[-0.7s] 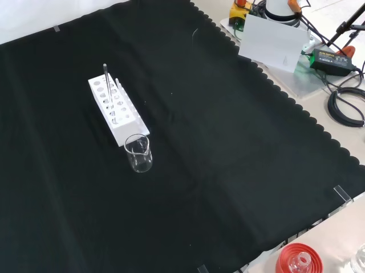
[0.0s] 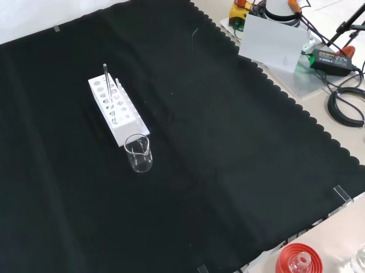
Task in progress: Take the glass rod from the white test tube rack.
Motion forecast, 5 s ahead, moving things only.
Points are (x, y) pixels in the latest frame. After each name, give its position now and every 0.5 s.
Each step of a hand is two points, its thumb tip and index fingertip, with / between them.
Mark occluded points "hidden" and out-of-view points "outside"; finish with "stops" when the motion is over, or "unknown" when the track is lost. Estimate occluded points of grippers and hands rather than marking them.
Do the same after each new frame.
white robot hand: outside outside outside outside outside outside (128, 13)/(94, 18) (124, 25)/(91, 31) (121, 35)/(89, 42) (119, 42)/(89, 50) (118, 50)/(89, 59)

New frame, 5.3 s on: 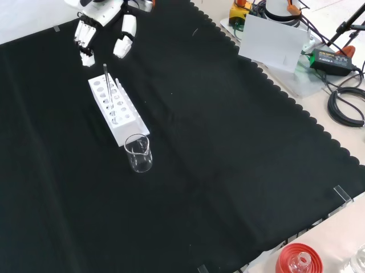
clear glass rod: (111, 97) (111, 97) (111, 97) (111, 97) (111, 97) (111, 97) (111, 97) (111, 97) (111, 97) (111, 97) (104, 87)
white robot hand: (117, 55)/(89, 64) (119, 61)/(91, 71) (119, 67)/(93, 77) (119, 70)/(94, 79) (120, 71)/(95, 81) (120, 73)/(96, 82) (118, 72)/(94, 82) (116, 73)/(96, 81) (114, 73)/(102, 78) (110, 72)/(103, 76) (105, 61)/(98, 66)

